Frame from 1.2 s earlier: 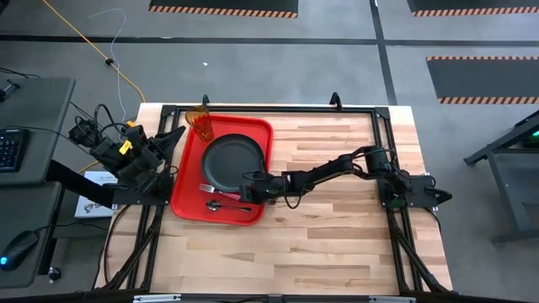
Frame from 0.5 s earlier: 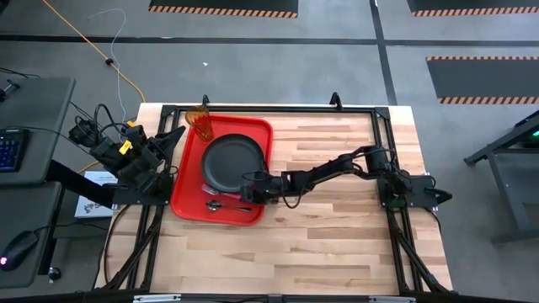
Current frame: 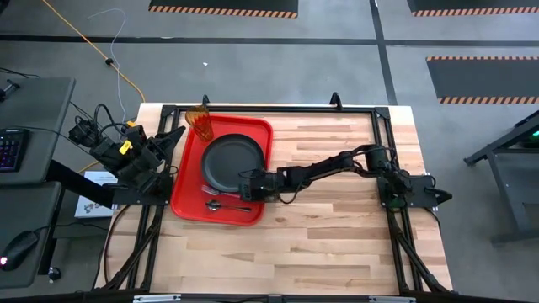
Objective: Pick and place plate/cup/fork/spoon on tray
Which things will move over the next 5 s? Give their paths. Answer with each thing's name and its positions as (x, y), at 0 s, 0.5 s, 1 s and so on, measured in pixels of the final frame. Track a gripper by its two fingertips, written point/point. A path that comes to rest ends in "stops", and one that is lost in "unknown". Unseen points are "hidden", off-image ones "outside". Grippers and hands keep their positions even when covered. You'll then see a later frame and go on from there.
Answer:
robot's left gripper: (185, 128)/(182, 132) (185, 128)/(182, 132) (182, 127)/(179, 131) (187, 137)/(184, 145) (221, 152)/(220, 157) (203, 146)/(203, 146) (211, 176)/(211, 176) (201, 177)/(201, 177) (209, 180)/(209, 180) stops
robot's right gripper: (241, 199)/(249, 200) (244, 194)/(253, 192) (281, 189)/(288, 183) (301, 168)/(305, 167) (298, 167)/(303, 165) (299, 165)/(303, 163) (299, 166)/(303, 164) (298, 167)/(302, 165) (297, 174)/(300, 171) (321, 188)/(321, 188) (343, 175)/(343, 175)

